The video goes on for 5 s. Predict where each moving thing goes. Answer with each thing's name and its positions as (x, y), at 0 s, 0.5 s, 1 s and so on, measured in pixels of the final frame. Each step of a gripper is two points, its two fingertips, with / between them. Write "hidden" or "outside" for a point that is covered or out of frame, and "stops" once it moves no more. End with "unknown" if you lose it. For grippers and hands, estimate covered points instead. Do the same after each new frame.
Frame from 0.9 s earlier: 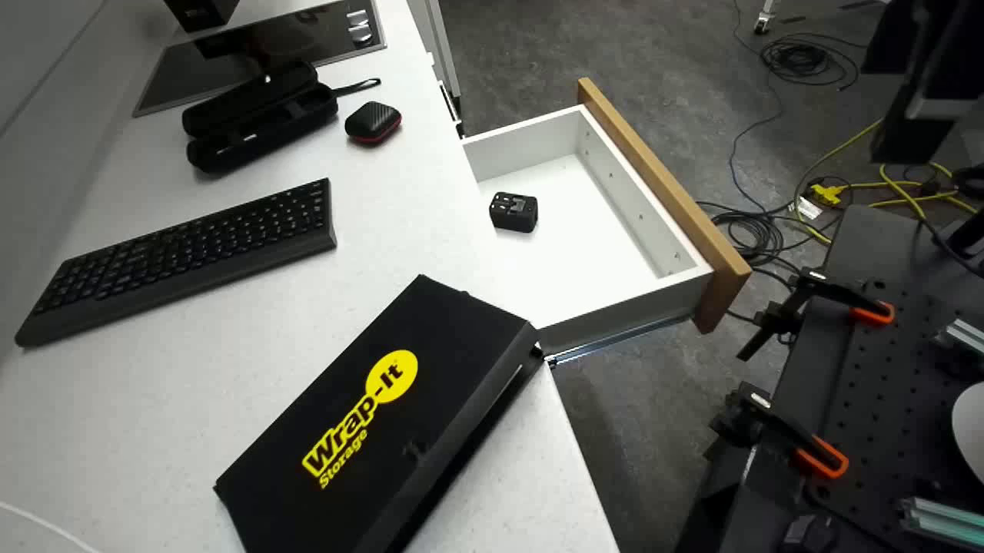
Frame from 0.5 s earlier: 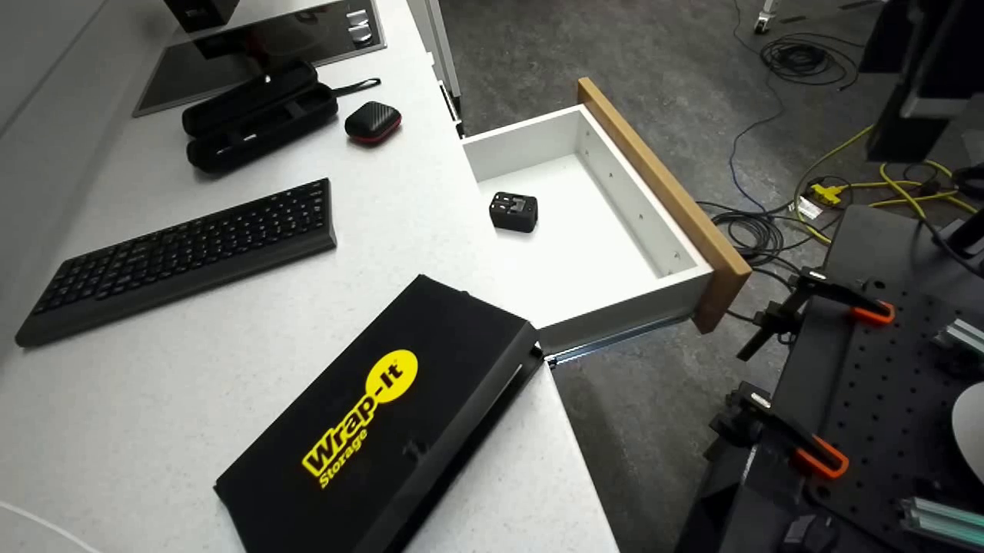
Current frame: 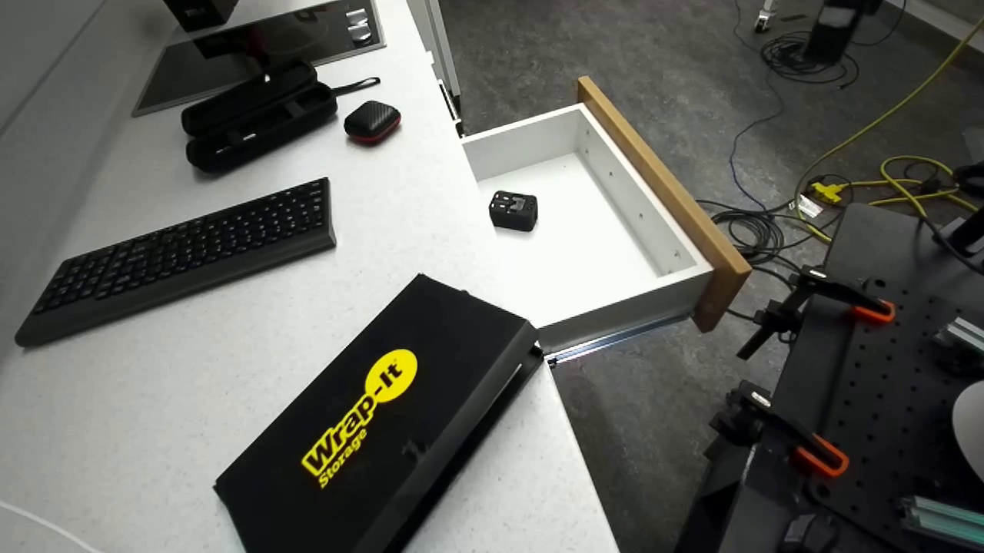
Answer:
white drawer with wooden front: (590, 224) (590, 224) (590, 224) (590, 224) (590, 224) (585, 226) (552, 235) (506, 249) hidden hidden hidden
small black power adapter: (514, 212) (514, 212) (514, 212) (514, 212) (514, 212) (509, 213) (494, 218) hidden hidden hidden hidden
black robot gripper: (784, 12)/(821, 60) (765, 61)/(821, 37) (740, 81)/(800, 54) (715, 99)/(776, 75) (679, 127)/(740, 109) (637, 157)/(694, 148) (605, 168)/(656, 159) (561, 187)/(608, 168) (519, 210)/(562, 188) (497, 223)/(538, 199) (498, 224)/(538, 200)

